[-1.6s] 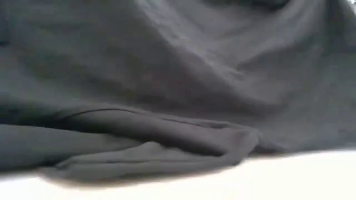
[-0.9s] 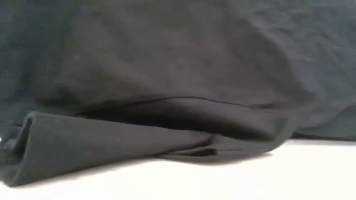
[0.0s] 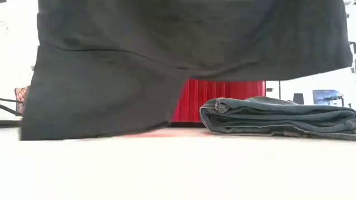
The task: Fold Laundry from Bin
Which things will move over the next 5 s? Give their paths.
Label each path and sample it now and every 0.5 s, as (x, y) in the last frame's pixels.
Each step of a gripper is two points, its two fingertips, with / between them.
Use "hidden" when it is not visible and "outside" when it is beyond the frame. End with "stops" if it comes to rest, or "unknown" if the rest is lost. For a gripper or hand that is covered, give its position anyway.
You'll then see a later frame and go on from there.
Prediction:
black T-shirt: (170, 49) (174, 80) (178, 111) (183, 123) (188, 134) (183, 130) (184, 139) (188, 149) (188, 149) (189, 146) (189, 144)

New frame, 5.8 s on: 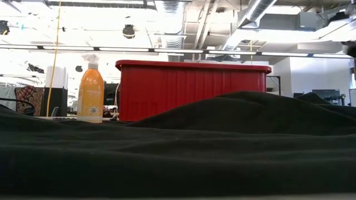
left gripper: outside outside outside outside outside (65, 116)/(70, 112) (68, 112)/(76, 110) (84, 117)/(94, 118) (97, 118)/(105, 119) (104, 111)/(109, 111) (98, 85)/(102, 84)

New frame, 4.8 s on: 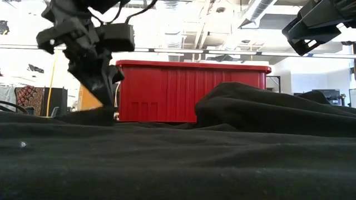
black T-shirt: (186, 152) (178, 146) (170, 141) (180, 148) (183, 150) stops
left gripper: (108, 107)/(112, 106) (73, 52)/(77, 50) (11, 4)/(17, 3) outside outside (34, 92)/(44, 91) (37, 127)/(62, 126) outside outside outside outside
right gripper: outside outside outside outside outside (69, 59)/(56, 37) (97, 78)/(90, 58) (117, 93)/(109, 79) (136, 109)/(129, 100) (166, 114)/(157, 108) (200, 91)/(192, 86)

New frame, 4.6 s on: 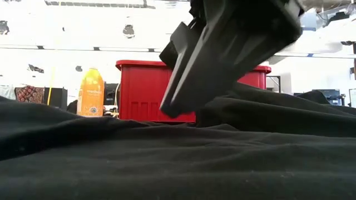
left gripper: outside outside outside outside outside (19, 129)/(34, 126) (16, 129)/(29, 126) (11, 129)/(21, 126) (7, 129)/(14, 127) stops
right gripper: (172, 115)/(163, 109) (207, 85)/(199, 80) (241, 55)/(235, 51) (271, 37)/(266, 34) (285, 68)/(280, 66) (299, 99)/(294, 98) (305, 99)/(300, 98) (309, 90)/(305, 89) (314, 81)/(310, 81) (319, 84)/(314, 84) (322, 86)/(316, 86)

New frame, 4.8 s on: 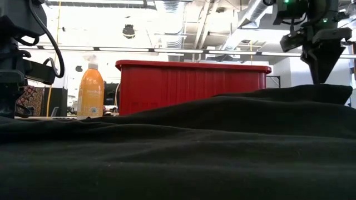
left gripper: (6, 129)/(13, 127) (6, 129)/(13, 127) (7, 129)/(14, 127) (13, 129)/(18, 127) (13, 129)/(19, 127) (13, 129)/(19, 127) (13, 129)/(19, 127) (13, 129)/(19, 127) (13, 129)/(19, 127) (25, 128)/(30, 126) (34, 126)/(39, 125)
right gripper: (322, 86)/(315, 86) (322, 87)/(316, 86) (316, 82)/(312, 80) (307, 73)/(303, 72) (312, 100)/(307, 99) (332, 102)/(327, 101) (350, 99)/(348, 96) outside outside (347, 71)/(343, 70) (330, 74)/(327, 73)

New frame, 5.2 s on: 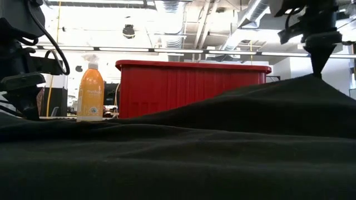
left gripper: (35, 126)/(40, 124) (30, 127)/(36, 126) (31, 127)/(36, 126) (30, 127)/(36, 126) (32, 123)/(37, 122) (35, 117)/(41, 116) (61, 111)/(67, 109) (67, 116)/(75, 117) (70, 121)/(79, 123) (76, 123)/(84, 124) (80, 125)/(87, 125)
right gripper: (319, 76)/(316, 75) (313, 82)/(310, 81) (313, 95)/(308, 94) (313, 102)/(309, 101) (317, 100)/(313, 100) (324, 96)/(318, 96) (325, 89)/(318, 90) (323, 82)/(317, 84) (322, 79)/(317, 82) stops

